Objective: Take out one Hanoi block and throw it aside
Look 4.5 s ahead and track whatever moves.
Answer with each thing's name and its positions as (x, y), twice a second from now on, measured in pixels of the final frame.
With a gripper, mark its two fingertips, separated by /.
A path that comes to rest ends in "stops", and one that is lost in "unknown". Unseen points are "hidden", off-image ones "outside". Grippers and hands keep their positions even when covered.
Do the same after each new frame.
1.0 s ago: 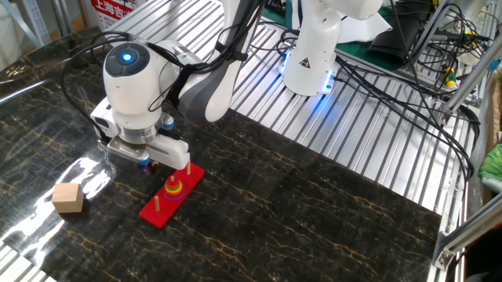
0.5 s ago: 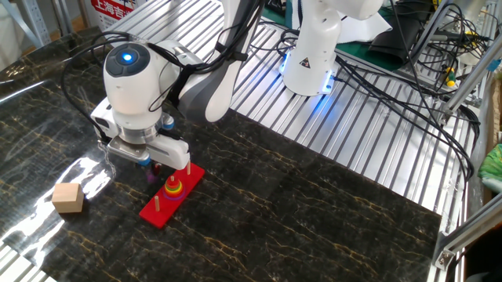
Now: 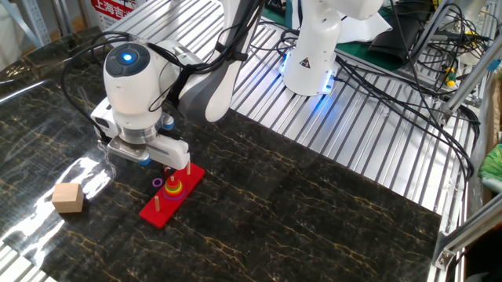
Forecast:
gripper: (147, 169)/(152, 171) (137, 165)/(162, 176) (130, 161)/(162, 174) (125, 151)/(158, 164) (117, 136)/(151, 149) (116, 135)/(151, 148) (116, 135)/(151, 148) (116, 135)/(151, 148) (129, 119)/(129, 119) (145, 110)/(145, 110)

